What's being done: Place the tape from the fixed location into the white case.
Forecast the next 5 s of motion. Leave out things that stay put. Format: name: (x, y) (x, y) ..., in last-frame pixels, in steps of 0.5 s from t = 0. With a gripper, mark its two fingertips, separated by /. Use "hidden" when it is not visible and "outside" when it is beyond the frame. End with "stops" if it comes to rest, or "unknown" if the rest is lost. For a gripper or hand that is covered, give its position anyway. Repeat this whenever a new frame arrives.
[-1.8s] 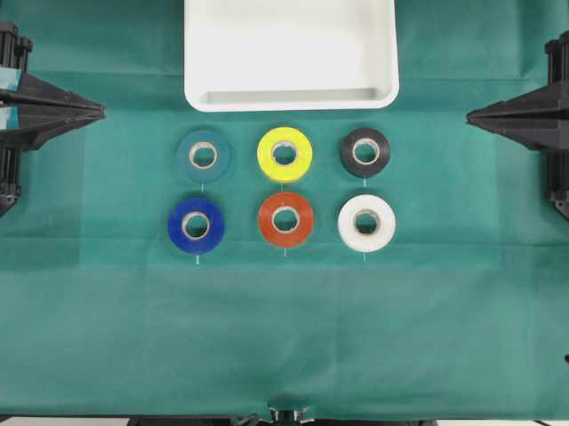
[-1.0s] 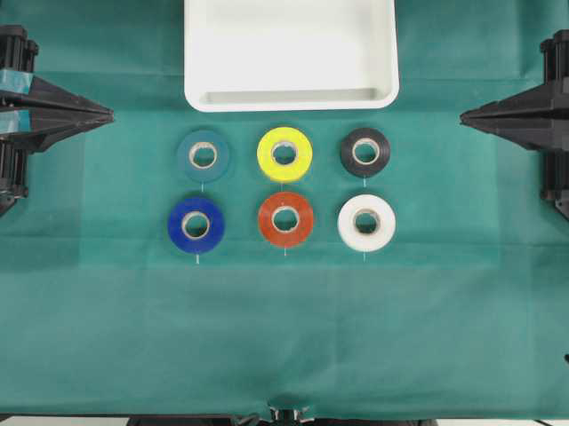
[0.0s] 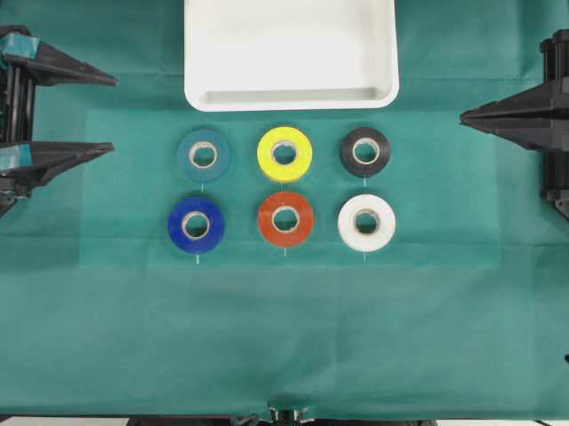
robot's left gripper: (119, 81)/(113, 159) (133, 73)/(130, 151) (175, 69)/(175, 145) (258, 63)/(261, 138) (339, 53)/(343, 132) (378, 39)/(383, 117) (376, 38)/(382, 114) (382, 50)/(387, 123) (393, 62)/(391, 133) stops
robot's right gripper: (478, 127)/(478, 122) (478, 127)/(477, 122) (477, 128)/(476, 123) (476, 128)/(476, 123) (475, 129)/(474, 124) (474, 130)/(474, 124) (472, 130)/(472, 125) (472, 131)/(471, 126) (470, 132)/(470, 127) stops

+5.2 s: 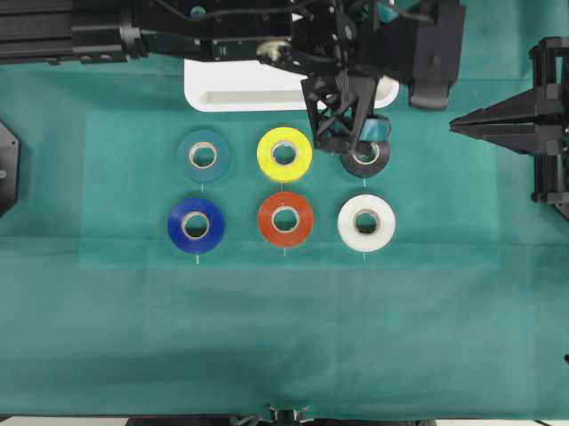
robot's left gripper: (398, 66)/(388, 137) (394, 105)/(364, 171) (397, 121)/(359, 183) (400, 116)/(363, 178) (389, 128)/(354, 186) (375, 143)/(343, 195) (373, 152)/(341, 199) (369, 154)/(337, 200) (368, 147)/(338, 193) (367, 151)/(339, 192) (354, 165)/(347, 176)

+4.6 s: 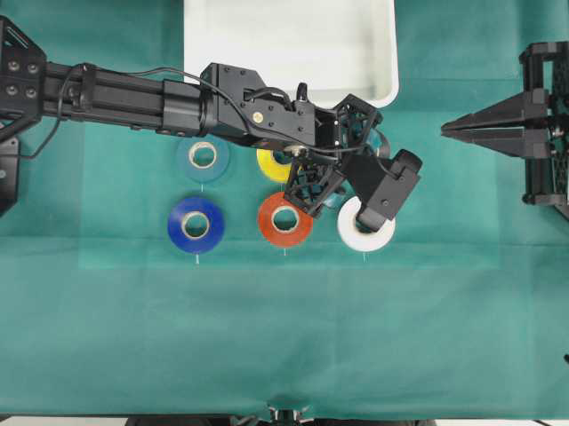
robot's left gripper: (364, 157)/(342, 189) (353, 165)/(346, 176) (353, 165)/(346, 176) (363, 162)/(355, 174) (370, 150)/(362, 163) (376, 137)/(367, 151) (388, 129)/(378, 145) (390, 127)/(380, 143) (389, 123)/(380, 138) (381, 38)/(374, 55) (375, 9)/(368, 26)

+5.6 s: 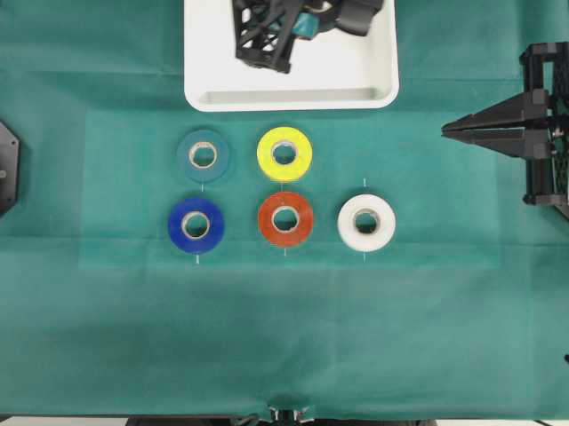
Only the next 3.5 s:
black tape roll: (317, 4) (295, 14) (288, 26) (284, 39) (283, 45) stops
robot's left gripper: (320, 12)/(315, 29) (302, 18)/(298, 35) (291, 32)/(288, 47) (289, 52)/(286, 66) (283, 53)/(281, 67) (286, 42)/(281, 75) (288, 32)/(280, 82) (276, 21)/(266, 74)

